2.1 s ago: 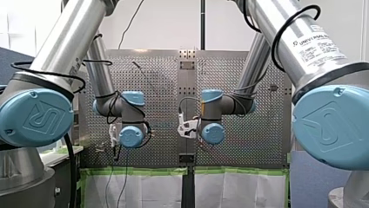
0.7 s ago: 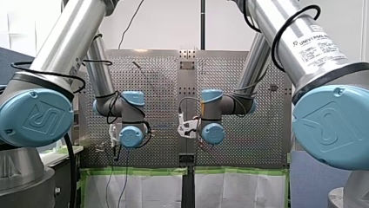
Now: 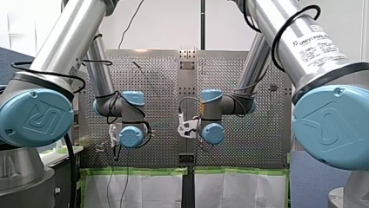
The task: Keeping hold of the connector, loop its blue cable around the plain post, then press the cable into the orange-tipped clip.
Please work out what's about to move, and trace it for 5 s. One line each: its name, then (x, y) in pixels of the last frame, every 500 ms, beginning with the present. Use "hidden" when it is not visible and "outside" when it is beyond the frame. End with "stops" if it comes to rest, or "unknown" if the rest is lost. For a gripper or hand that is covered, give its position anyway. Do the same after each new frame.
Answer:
blue cable with connector: (136, 163) (136, 163) (136, 163) (136, 163) (136, 164) (135, 167) (135, 170) (133, 161) (132, 151) (131, 140) (128, 131)
robot's left gripper: (145, 127) (145, 127) (145, 127) (145, 127) (145, 127) (143, 135) (140, 147) (141, 136) (141, 117) (140, 98) (133, 81)
robot's right gripper: (198, 123) (198, 123) (198, 123) (198, 123) (198, 123) (200, 134) (202, 143) (195, 122) (191, 97) (191, 73) (190, 73)

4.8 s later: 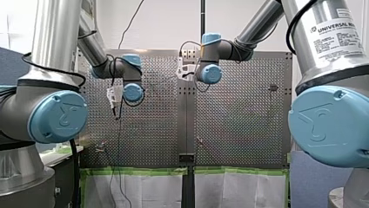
blue cable with connector: (130, 133) (125, 127) (122, 123) (121, 119) (123, 116) (118, 115) (119, 121) (120, 125) (121, 129) (124, 132) (127, 133)
robot's left gripper: (136, 90) (127, 69) (120, 58) (123, 46) (123, 45) (123, 47) (120, 56) (121, 62) (122, 71) (124, 78) (124, 78)
robot's right gripper: (192, 72) (186, 73) (184, 68) (179, 54) (182, 49) (183, 48) (180, 58) (180, 62) (179, 69) (178, 76) (178, 81)

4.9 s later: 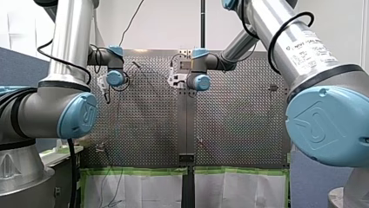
blue cable with connector: (126, 133) (131, 133) (129, 132) (127, 129) (130, 125) (134, 122) (137, 123) (141, 123) (142, 123) (142, 121) (142, 118)
robot's left gripper: (124, 78) (127, 87) (126, 88) stops
robot's right gripper: (178, 80) (179, 90) (179, 110) (182, 130) (186, 151) (197, 176) (208, 199) (213, 203) (217, 199) (217, 182) (221, 169)

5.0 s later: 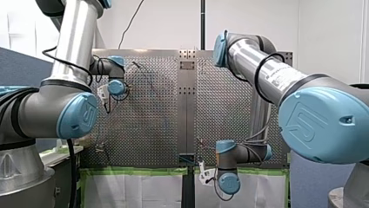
robot's left gripper: (123, 89) (123, 89) (123, 89) (124, 90) (127, 91) (130, 97) (123, 94) (120, 71) (115, 49) (122, 25) (129, 43)
robot's right gripper: (221, 169) (221, 150) (220, 142) (224, 149) stops

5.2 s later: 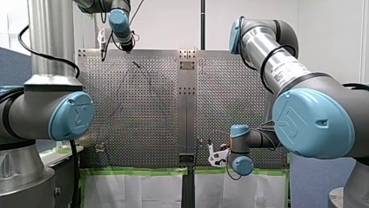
robot's left gripper: (129, 48) (128, 53) (127, 56) (126, 56) (125, 55) (139, 55) (150, 64) (155, 73) (156, 69) (154, 72) (150, 72)

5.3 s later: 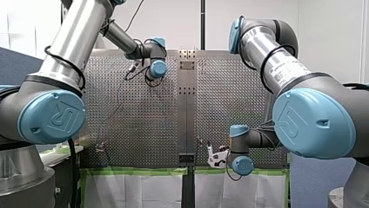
robot's left gripper: (151, 76) (152, 79) (153, 92) (155, 101) (159, 107) (163, 113) (164, 122) (165, 133) (170, 142) (176, 145) (183, 146)

